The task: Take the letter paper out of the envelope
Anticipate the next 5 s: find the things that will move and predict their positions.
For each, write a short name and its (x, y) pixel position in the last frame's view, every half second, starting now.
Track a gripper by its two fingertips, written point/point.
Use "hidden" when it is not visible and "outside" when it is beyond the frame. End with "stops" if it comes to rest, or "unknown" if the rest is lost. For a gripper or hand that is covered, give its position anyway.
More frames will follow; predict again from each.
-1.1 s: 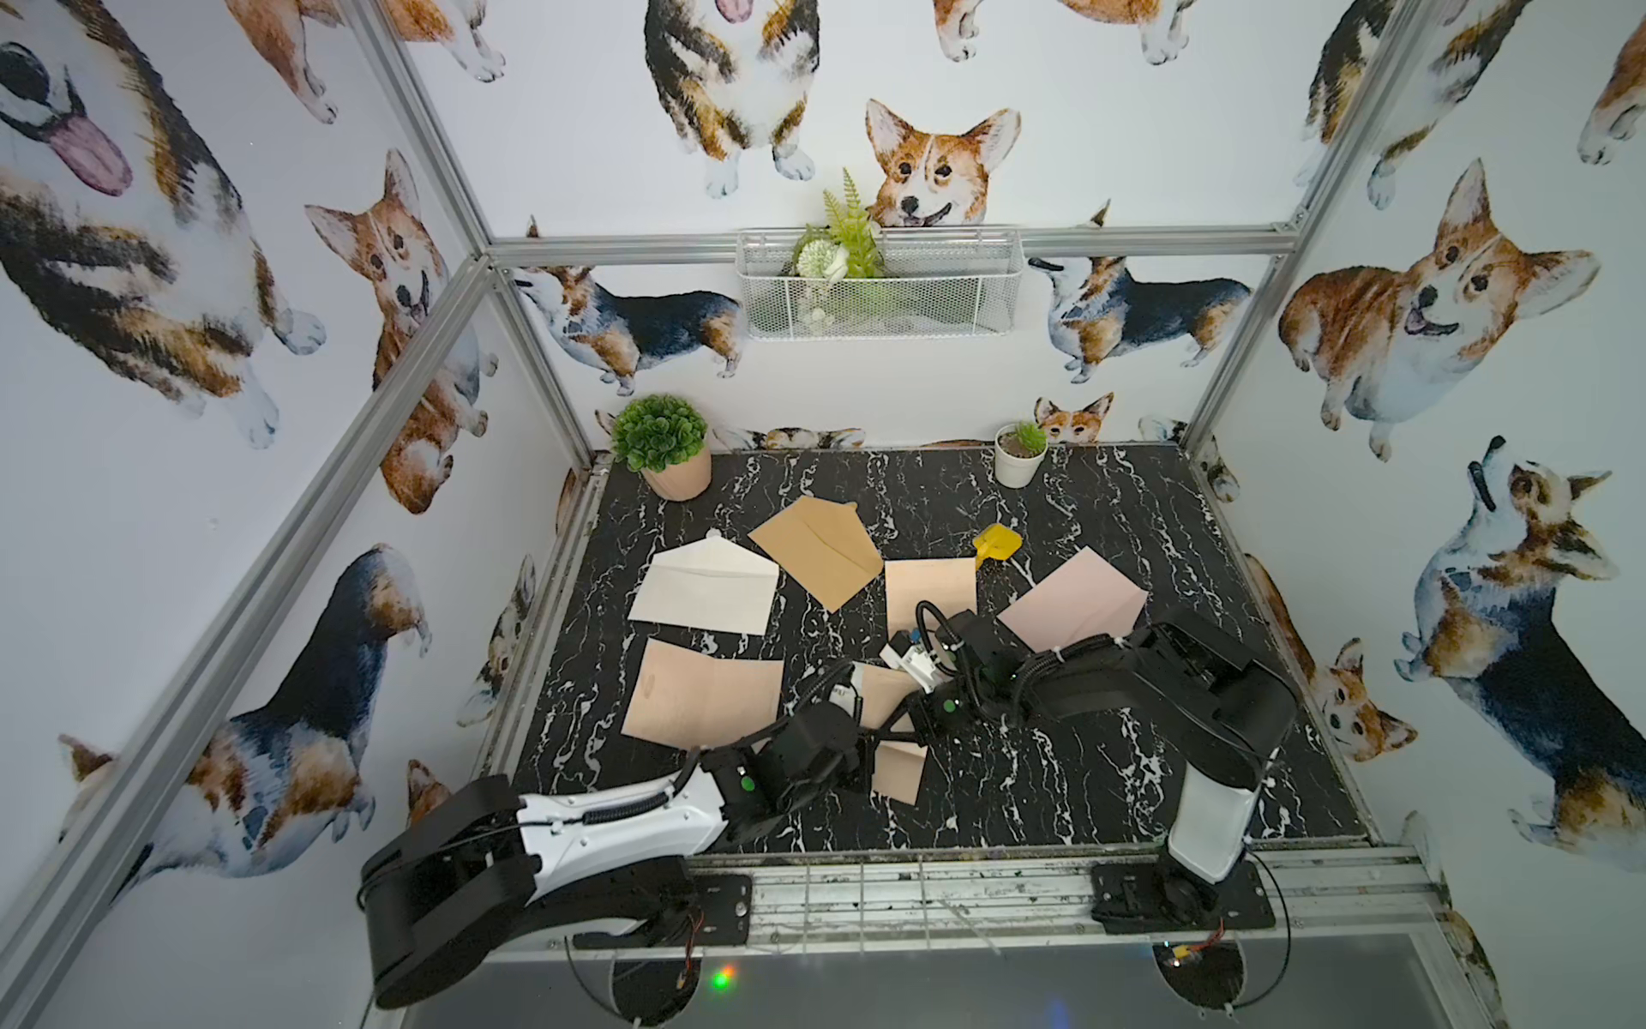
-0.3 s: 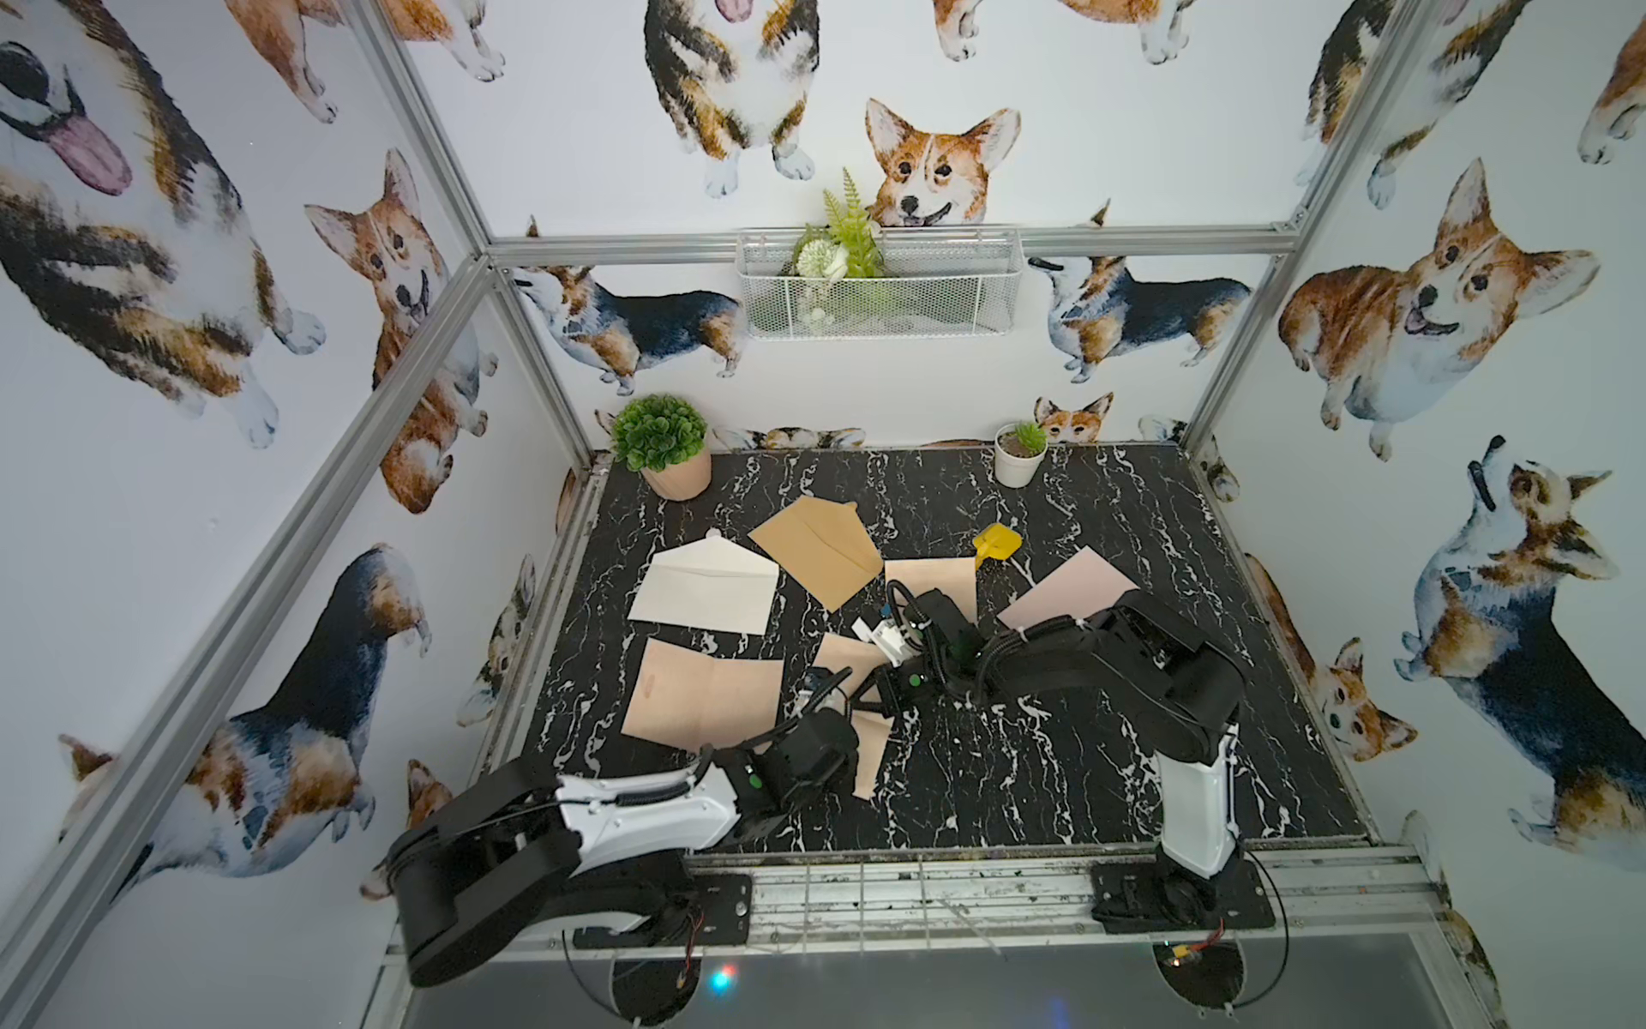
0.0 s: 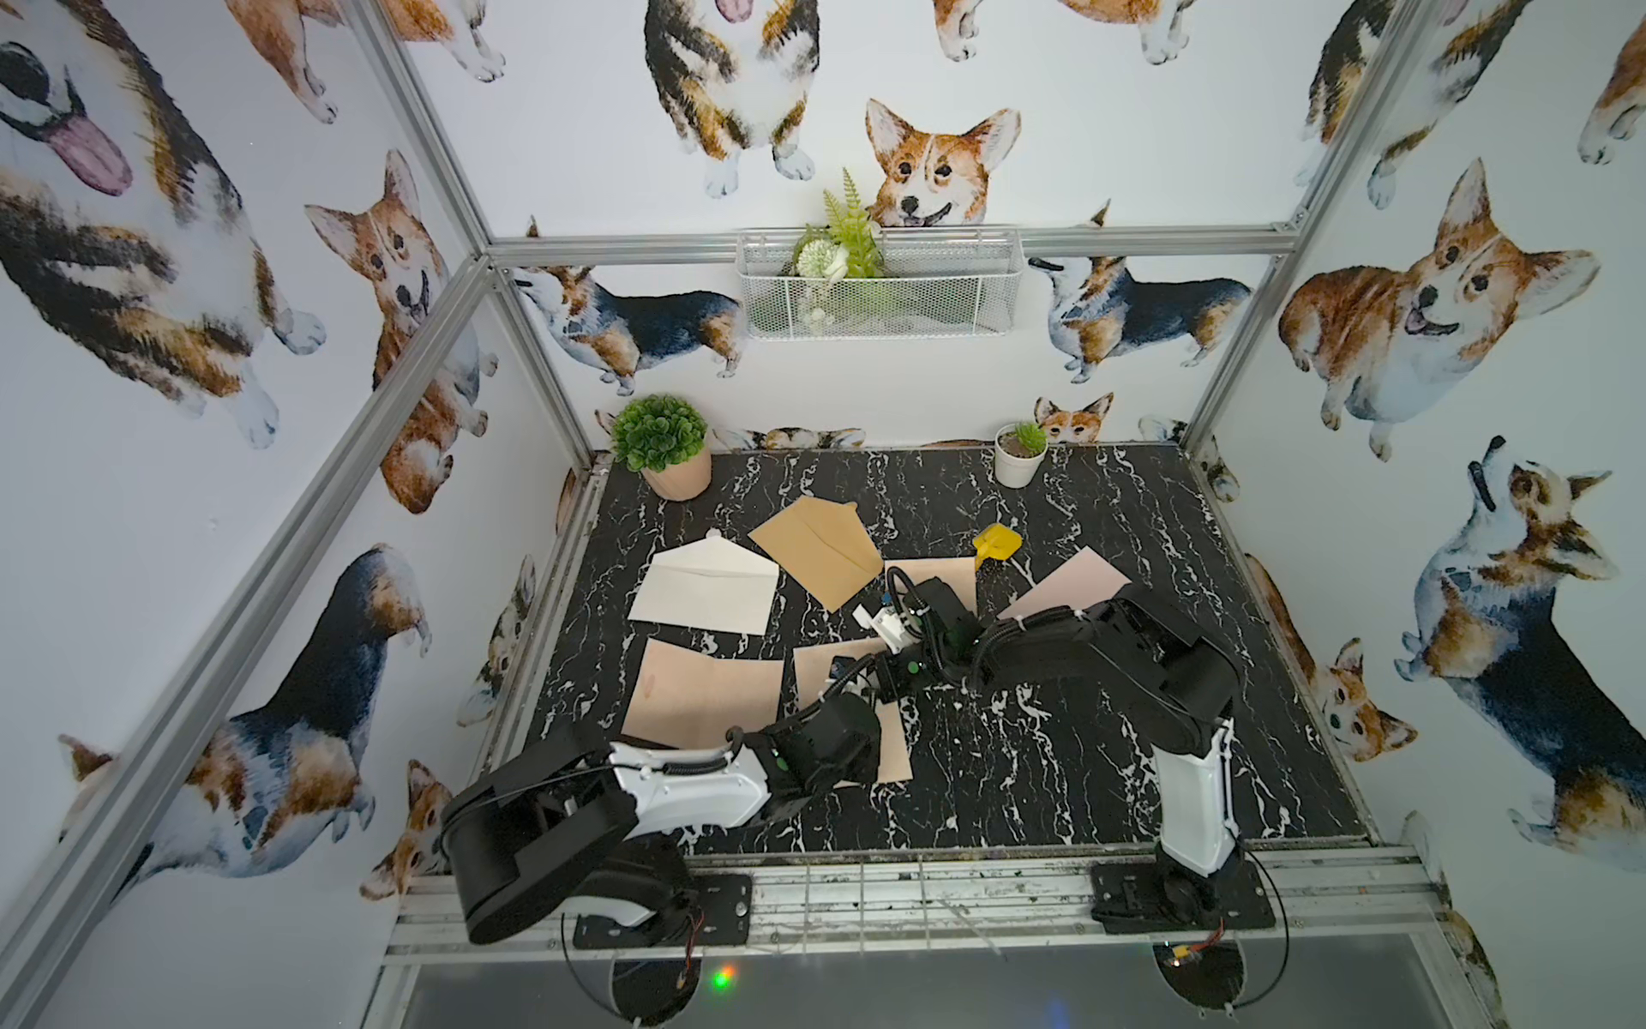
robot's left gripper: (871, 738)/(872, 738) (869, 725)/(874, 725) (757, 602)/(778, 596) (695, 586)/(728, 584) (677, 599)/(717, 597) (672, 596)/(733, 594) stops
robot's right gripper: (853, 688)/(853, 688) (873, 630)/(874, 630) (1104, 542)/(1129, 547) (1108, 610)/(1151, 618) (1097, 590)/(1151, 596) stops

